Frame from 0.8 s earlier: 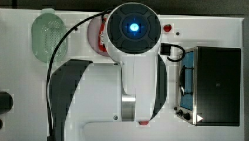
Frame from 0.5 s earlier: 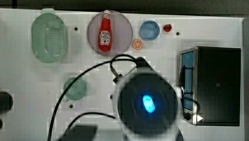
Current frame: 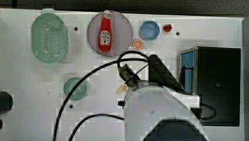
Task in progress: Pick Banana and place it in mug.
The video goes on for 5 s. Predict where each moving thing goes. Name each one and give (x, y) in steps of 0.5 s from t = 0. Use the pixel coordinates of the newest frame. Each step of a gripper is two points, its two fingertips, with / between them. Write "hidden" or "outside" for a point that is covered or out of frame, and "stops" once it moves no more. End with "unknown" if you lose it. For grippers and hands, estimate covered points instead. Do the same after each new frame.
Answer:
peeled yellow banana: (129, 87) (129, 87) (129, 87) (129, 87) (129, 87) (129, 89) (130, 92) (132, 95) (133, 97) hidden (67, 96)
gripper: (145, 97)/(128, 75) (135, 93)/(119, 82) (135, 91)/(119, 87) (137, 86)/(121, 83) (134, 83)/(120, 81) (130, 83)/(123, 82) (135, 89)/(128, 88) (145, 84)/(136, 82) (141, 90)/(128, 87) (86, 93)/(75, 90) (61, 93)/(53, 90)

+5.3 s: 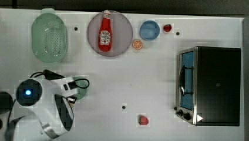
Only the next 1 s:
gripper: (67, 95)/(59, 92) (73, 93)/(62, 87) (78, 94)/(62, 85)

